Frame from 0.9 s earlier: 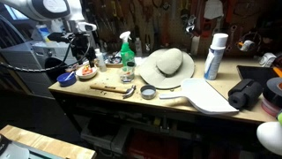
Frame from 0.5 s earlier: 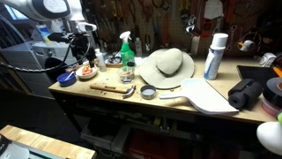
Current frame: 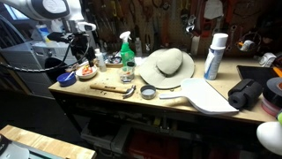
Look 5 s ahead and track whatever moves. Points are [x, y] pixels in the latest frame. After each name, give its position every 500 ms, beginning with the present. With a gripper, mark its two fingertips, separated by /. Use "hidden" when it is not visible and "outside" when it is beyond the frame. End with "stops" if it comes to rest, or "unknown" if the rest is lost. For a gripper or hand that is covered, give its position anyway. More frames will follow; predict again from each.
small translucent white bottle: [101, 61] [101, 61] [101, 61] [101, 61] [101, 61] [101, 61] [104, 59] [107, 58] [114, 62] [132, 60] [140, 66]
gripper: [92, 67]/[82, 64] [90, 54]/[80, 51] [91, 52]/[80, 49] [93, 54]/[83, 54] [100, 57]/[90, 57] [104, 57]/[95, 56] [104, 57]/[98, 57] [111, 53]/[105, 52] [119, 59]/[114, 55] [135, 54]/[130, 51] [146, 65]/[142, 61]

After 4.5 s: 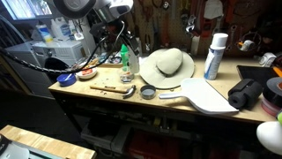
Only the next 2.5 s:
small translucent white bottle: [133, 60] [141, 67] [148, 73] [148, 76] [147, 81] [146, 81]
gripper: [137, 54]/[132, 51] [146, 65]/[143, 61] [152, 71]/[149, 66] [150, 71]/[147, 68] [149, 77]/[146, 73] [153, 73]/[149, 66]

